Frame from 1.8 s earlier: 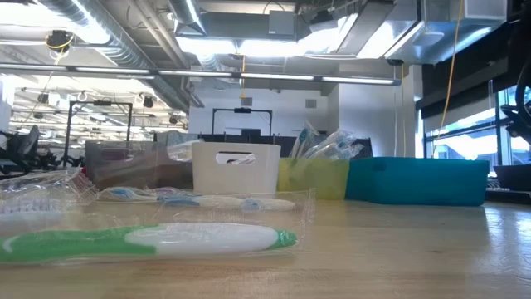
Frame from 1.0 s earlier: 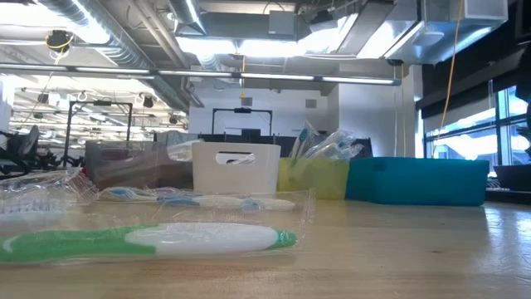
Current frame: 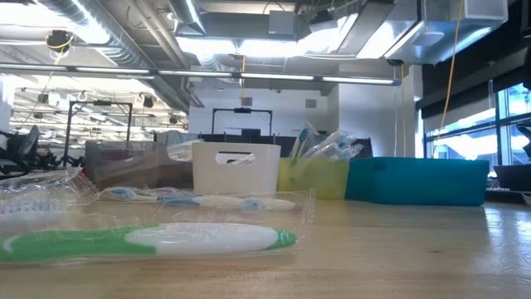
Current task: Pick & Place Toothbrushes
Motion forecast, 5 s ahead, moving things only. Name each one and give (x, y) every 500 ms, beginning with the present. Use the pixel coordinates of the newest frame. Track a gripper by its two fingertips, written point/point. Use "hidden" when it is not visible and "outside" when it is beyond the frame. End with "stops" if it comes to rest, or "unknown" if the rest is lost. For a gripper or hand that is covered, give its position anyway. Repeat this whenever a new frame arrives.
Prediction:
wrapped purple toothbrush: (528, 199) (527, 200) (523, 204) (511, 196) (460, 84) hidden hidden hidden hidden hidden (304, 4)

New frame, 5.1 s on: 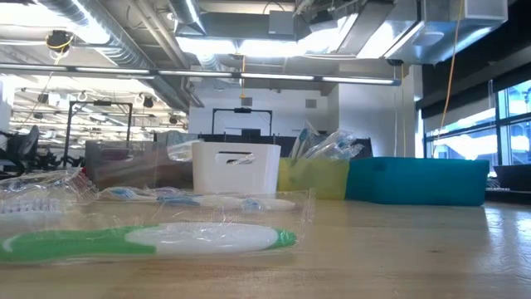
wrapped purple toothbrush: (304, 4) (262, 17) (246, 57) (245, 100) (239, 130) (236, 146) (231, 158) stops
robot's left gripper: outside outside (267, 22)/(268, 21) (252, 92)/(253, 91) (243, 129)/(244, 129) (240, 139)/(246, 135) (241, 131)/(252, 125) (173, 34)/(172, 17) (35, 84)/outside (44, 139)/(6, 137) (33, 162)/outside

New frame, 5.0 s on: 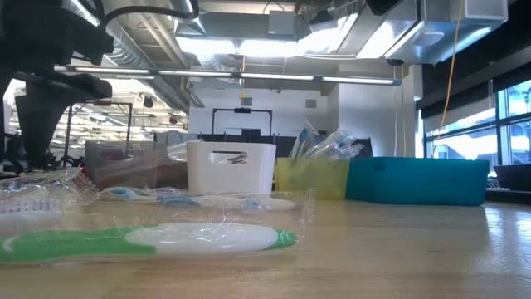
wrapped red toothbrush: (25, 193) (25, 193) (25, 192) (34, 178) (96, 99) (154, 75) (161, 121) (156, 147) (154, 154) (151, 159) (149, 161)
robot's left gripper: (33, 162)/outside (18, 184)/outside (8, 204)/outside outside (107, 106)/(105, 106) (194, 42)/(194, 41) (177, 113)/(177, 113) (167, 139)/(167, 139) (166, 145)/(168, 145) (166, 143)/(173, 139) (169, 79)/(174, 65)

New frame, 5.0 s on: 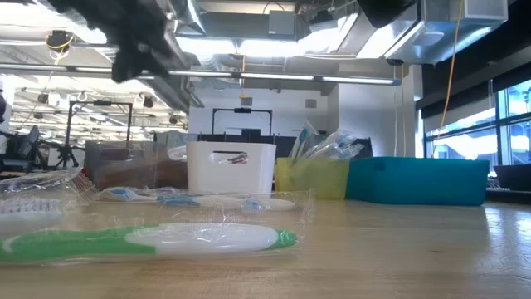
wrapped blue toothbrush: (183, 199) (183, 199) (183, 199) (183, 199) (184, 199) (182, 198) (178, 195) (162, 125) hidden hidden hidden
robot's left gripper: (169, 79)/(174, 65) (138, 46)/(129, 26) (131, 130)/(112, 132) (139, 159)/(125, 164) (143, 179)/(128, 185) (139, 201)/(123, 207) (120, 212)/(119, 212) (114, 147)/(113, 147) outside outside outside

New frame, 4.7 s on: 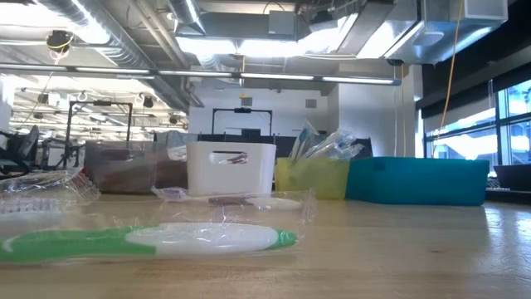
wrapped blue toothbrush: hidden hidden hidden hidden hidden (300, 22) (299, 33) (299, 43) (355, 43) (404, 39) (403, 28)
robot's right gripper: outside outside outside outside outside outside (301, 4)/(302, 5) (289, 49)/(289, 50) (332, 59)/(333, 60) (392, 25)/(392, 26) (398, 15)/(398, 16)

